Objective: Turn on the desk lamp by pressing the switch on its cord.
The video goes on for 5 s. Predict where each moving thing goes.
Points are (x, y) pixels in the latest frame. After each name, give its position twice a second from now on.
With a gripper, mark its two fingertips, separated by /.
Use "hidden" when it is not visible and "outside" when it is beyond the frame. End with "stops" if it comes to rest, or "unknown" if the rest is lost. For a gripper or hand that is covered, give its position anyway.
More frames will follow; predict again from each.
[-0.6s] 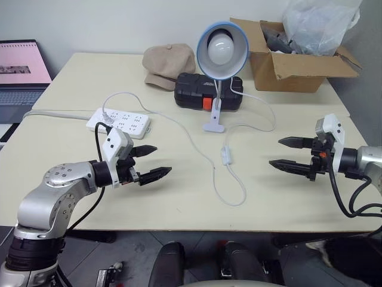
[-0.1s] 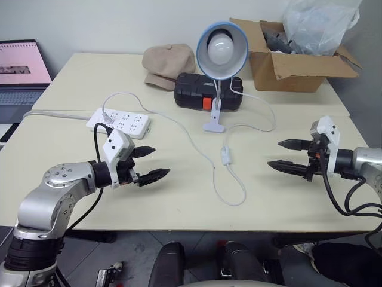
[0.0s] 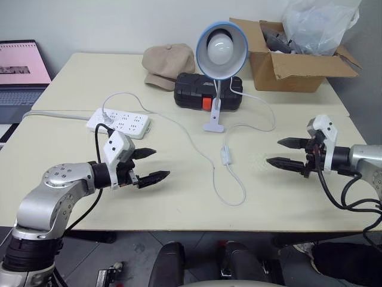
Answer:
white inline cord switch: (226, 156) (226, 156) (226, 156) (225, 156) (224, 156) (224, 156) (222, 138) (219, 133) (219, 140) stops
left gripper: (157, 151)/(170, 172) (168, 155)/(178, 180) (178, 160)/(187, 187) (179, 160)/(188, 187) (180, 160)/(189, 188) (180, 160)/(189, 188) (182, 142)/(193, 163) (199, 129)/(208, 143) (212, 132)/(221, 144) (217, 135)/(227, 146) (221, 137)/(229, 145)
right gripper: (277, 142)/(266, 160) (249, 143)/(245, 153) (221, 144)/(223, 146) (215, 145)/(218, 147) (213, 145)/(216, 148) (216, 146)/(219, 148) (216, 127)/(218, 129) (211, 120)/(213, 122) (208, 127)/(210, 129) (208, 126)/(210, 127) (209, 124)/(210, 125)

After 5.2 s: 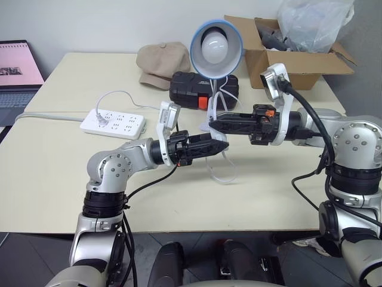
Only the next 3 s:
white inline cord switch: (218, 139) (219, 138) (222, 139) (225, 141) (230, 147) (218, 147) (214, 147)
left gripper: (223, 138)/(229, 144) (225, 141)/(229, 143) (210, 152)/(215, 165) (196, 164)/(200, 187) (192, 157)/(200, 184) (179, 127)/(193, 153) (157, 130)/(172, 153)
right gripper: (209, 124)/(211, 125) (209, 122)/(211, 124) (214, 125)/(215, 127) (218, 128)/(219, 130) (224, 136)/(226, 138) (230, 132)/(233, 135) (246, 135)/(243, 147)

